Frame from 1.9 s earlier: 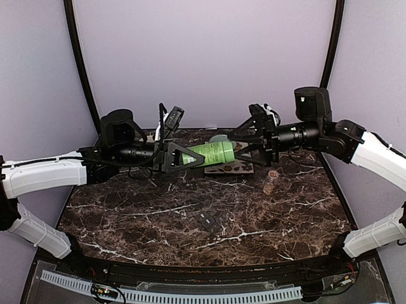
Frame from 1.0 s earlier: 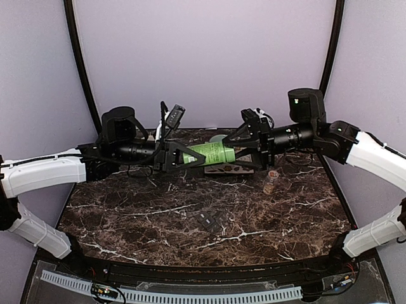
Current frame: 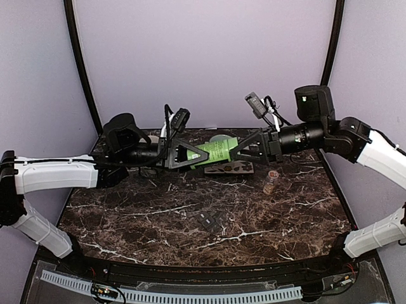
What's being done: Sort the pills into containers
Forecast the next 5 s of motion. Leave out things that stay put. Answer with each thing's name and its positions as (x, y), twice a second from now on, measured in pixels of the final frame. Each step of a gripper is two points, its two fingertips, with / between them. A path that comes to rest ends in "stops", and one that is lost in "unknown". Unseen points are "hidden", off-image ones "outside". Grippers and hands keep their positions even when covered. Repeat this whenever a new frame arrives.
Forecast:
green pill bottle: (212, 153) (212, 153) (211, 153) (211, 153) (211, 153) (211, 150) (211, 146) (212, 147) (214, 146) stops
robot's left gripper: (209, 159)/(206, 156) (209, 161)/(206, 156) (209, 161)/(206, 156) (209, 160)/(206, 156) (208, 160)/(206, 158) (206, 154)/(206, 155) (207, 151)/(206, 152) (207, 152)/(207, 153) (211, 150)/(209, 148) (213, 154)/(210, 150) (213, 155)/(211, 150)
robot's right gripper: (232, 153)/(235, 149) (232, 154)/(235, 149) (234, 153)/(237, 146) (234, 149)/(238, 147) (231, 137)/(239, 149) (230, 135)/(237, 154) (229, 138)/(235, 156) (227, 143)/(231, 155) (233, 146)/(235, 148) (236, 150)/(238, 145) (236, 151)/(238, 146)

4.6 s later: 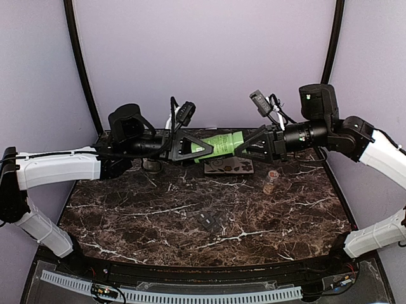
robot's right gripper: (236, 151)/(238, 146) (236, 152)/(239, 145) (236, 152)/(239, 145) (236, 147)/(238, 143) (234, 139)/(239, 147) (232, 133)/(239, 153) (231, 137)/(239, 158) (229, 141)/(236, 158) (229, 141)/(234, 151) (232, 145)/(234, 145) (235, 145)/(237, 140)

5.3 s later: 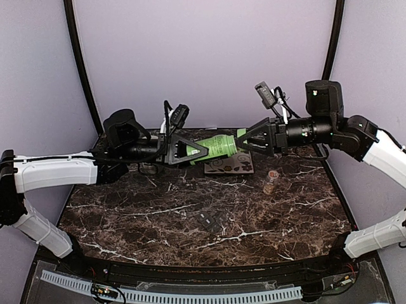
green pill bottle: (211, 149) (209, 160) (204, 173) (199, 189) (197, 205) (195, 217) (195, 224) stops
green bottle cap: (242, 140) (246, 137) (247, 144) (247, 163) (247, 181) (245, 193) (244, 198) (242, 202) (241, 204) stops
robot's left gripper: (209, 156)/(206, 153) (207, 161)/(205, 158) (199, 179)/(197, 177) (197, 195)/(196, 193) (192, 213)/(193, 212) (192, 223)/(192, 223) (193, 227)/(194, 227) (193, 231)/(194, 231) stops
robot's right gripper: (237, 142)/(240, 137) (240, 138)/(243, 133) (243, 142)/(247, 138) (243, 164)/(249, 161) (242, 183)/(248, 180) (242, 194)/(247, 193) (240, 199)/(246, 198) (238, 201)/(244, 200) (237, 203)/(243, 202) stops

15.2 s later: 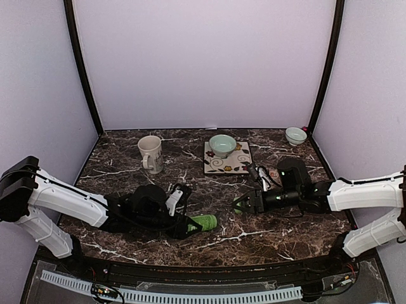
green pill bottle: (201, 223) (203, 224) (202, 224) (203, 224) (203, 224) (202, 225) (201, 225) (199, 224) (197, 223) (197, 215) (202, 201)
green bottle cap: (239, 205) (239, 205) (239, 205) (239, 205) (238, 205) (238, 206) (238, 206) (238, 206) (237, 206) (238, 199) (240, 186)
robot's left gripper: (191, 224)/(201, 229) (193, 224)/(202, 229) (191, 225)/(201, 230) (192, 224)/(202, 230) (192, 224)/(202, 230) (193, 223)/(202, 229) (190, 226)/(200, 231) (188, 227)/(197, 231) (188, 225)/(196, 229) (190, 219)/(196, 222) (197, 201)/(200, 203)
robot's right gripper: (233, 205)/(239, 204) (233, 205)/(239, 204) (233, 205)/(239, 204) (233, 205)/(239, 204) (233, 205)/(239, 204) (233, 206)/(239, 204) (233, 206)/(239, 204) (232, 206)/(239, 205) (232, 206)/(238, 205) (233, 198)/(238, 197) (236, 187)/(240, 185)

